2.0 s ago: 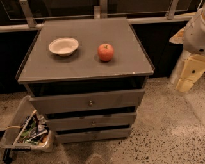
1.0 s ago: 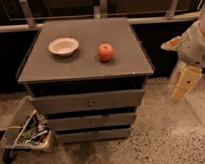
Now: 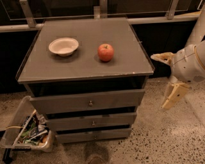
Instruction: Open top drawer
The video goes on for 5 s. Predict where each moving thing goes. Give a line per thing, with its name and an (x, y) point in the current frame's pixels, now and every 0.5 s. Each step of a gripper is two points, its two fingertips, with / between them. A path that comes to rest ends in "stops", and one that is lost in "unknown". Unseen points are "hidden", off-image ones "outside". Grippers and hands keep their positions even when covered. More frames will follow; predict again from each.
robot gripper with yellow fingers: (151, 57)/(161, 110) (138, 65)/(146, 114) (131, 73)/(134, 118) (125, 79)/(126, 121) (125, 80)/(126, 122) (124, 82)/(123, 122) (121, 84)/(119, 121) (118, 83)/(116, 119) (116, 81)/(115, 115) (116, 82)/(115, 116) (115, 85)/(114, 111)

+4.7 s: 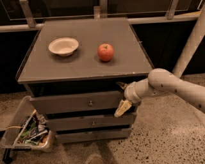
gray wooden drawer: (87, 97) (87, 98) (87, 99) (87, 99) (87, 100) (87, 101) (87, 101) (87, 102) (86, 104) (87, 105) (87, 106)
robot gripper with yellow fingers: (116, 83)/(115, 116) (115, 86)/(113, 109) (114, 88)/(112, 105) (114, 91)/(113, 104) (113, 93)/(113, 103) (113, 93)/(113, 103) (113, 93)/(113, 104) (114, 95)/(113, 106) (114, 98)/(114, 109) (115, 101)/(115, 111) (116, 101)/(115, 112)

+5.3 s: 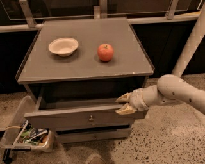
gray wooden drawer: (87, 106) (87, 106) (87, 107) (87, 110) (87, 113) (87, 113) (87, 113) (87, 113) (87, 116) (87, 117) (86, 119)
robot gripper with yellow fingers: (116, 101)/(115, 112) (117, 99)/(117, 121) (119, 98)/(118, 130) (119, 107)/(118, 124) (119, 115)/(119, 126) (119, 114)/(119, 126) (119, 114)/(119, 126) (119, 114)/(119, 127) (119, 118)/(120, 130) (120, 121)/(120, 134) (121, 123)/(121, 136)

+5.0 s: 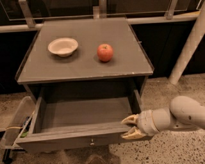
gray wooden drawer: (86, 119) (86, 118) (86, 119) (86, 119) (86, 119) (86, 120) (86, 124) (86, 126) (86, 127) (86, 129) (86, 129)
robot gripper with yellow fingers: (121, 123)/(121, 136) (121, 123)/(121, 136) (121, 124)/(121, 137) (121, 124)/(121, 137) (122, 120)/(124, 146) (124, 119)/(127, 153) (126, 127)/(126, 147) (126, 133)/(126, 149) (126, 135)/(127, 150) (126, 139)/(127, 153) (127, 139)/(127, 153)

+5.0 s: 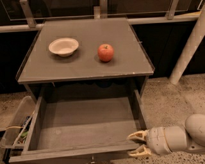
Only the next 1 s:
robot gripper with yellow fingers: (127, 139)/(127, 153) (127, 135)/(131, 156) (130, 122)/(140, 163)

